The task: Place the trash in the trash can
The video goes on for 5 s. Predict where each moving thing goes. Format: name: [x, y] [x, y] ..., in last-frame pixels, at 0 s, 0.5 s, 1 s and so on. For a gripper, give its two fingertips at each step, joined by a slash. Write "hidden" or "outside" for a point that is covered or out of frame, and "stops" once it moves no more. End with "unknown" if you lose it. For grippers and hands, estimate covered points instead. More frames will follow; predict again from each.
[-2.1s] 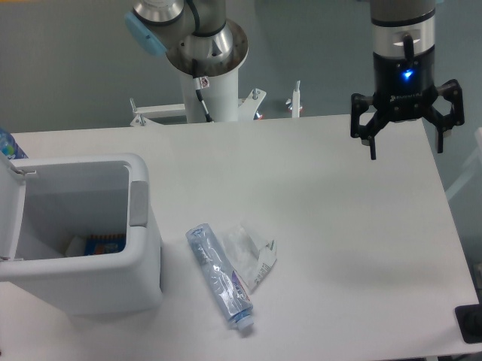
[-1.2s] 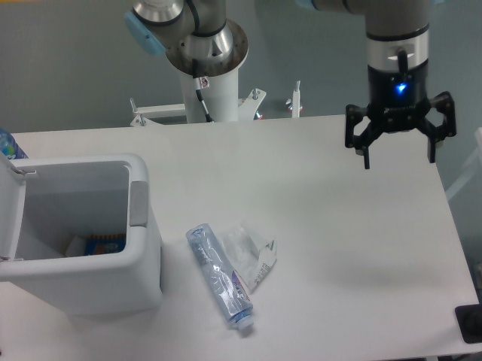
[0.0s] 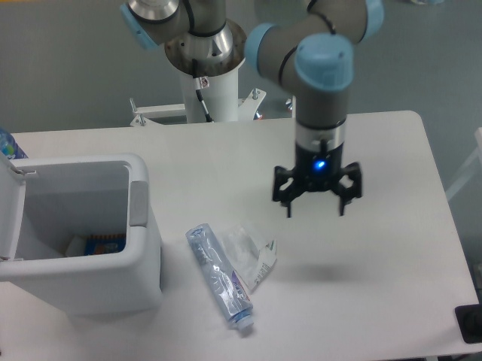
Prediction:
crumpled white plastic wrapper: [250, 255] [250, 255] [250, 255] [250, 255] [250, 255] [256, 247] [268, 246] [273, 242] [213, 232] [136, 222] [59, 211]
gripper: [338, 214]/[289, 216] [293, 229]/[250, 227] [275, 235]/[233, 232] [275, 230]/[235, 229] [269, 234]/[246, 234] [271, 229]/[270, 229] [284, 229]/[284, 229] [295, 222]/[295, 222] [271, 213]/[271, 213] [163, 201]/[163, 201] [85, 193]/[85, 193]

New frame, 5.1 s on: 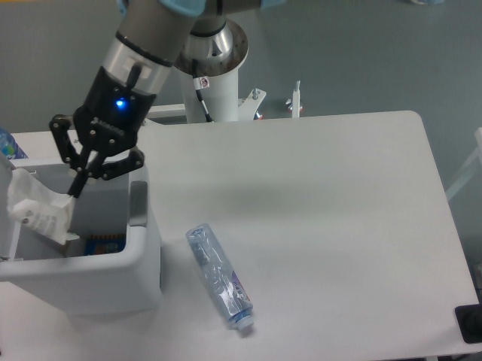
crumpled white plastic wrapper: [41, 208] [67, 225] [92, 241] [98, 244] stops
gripper: [75, 193]/[75, 193] [93, 204]/[43, 180] [160, 208]/[98, 189] [230, 259]/[171, 257] [268, 293]/[218, 301] [267, 298]/[222, 306] [263, 303]/[220, 313] [261, 303]/[220, 313] [259, 303]/[219, 313] [253, 304]/[226, 311] [257, 303]/[228, 310]

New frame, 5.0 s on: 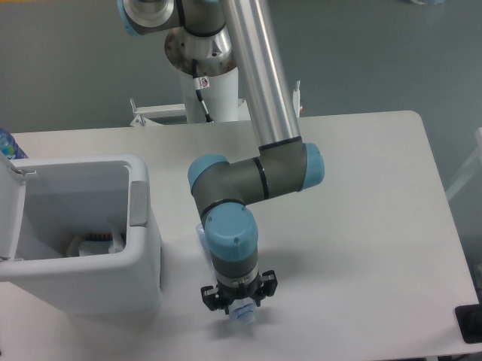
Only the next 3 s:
clear plastic bottle: [225, 272] [248, 279] [265, 278] [276, 269] [210, 231] [119, 223] [111, 219]
gripper: [257, 303]/[228, 310] [282, 299]/[252, 307] [315, 312]/[280, 320] [339, 281]/[294, 282] [277, 242]/[227, 233] [152, 241]/[103, 227] [133, 242]/[61, 218]

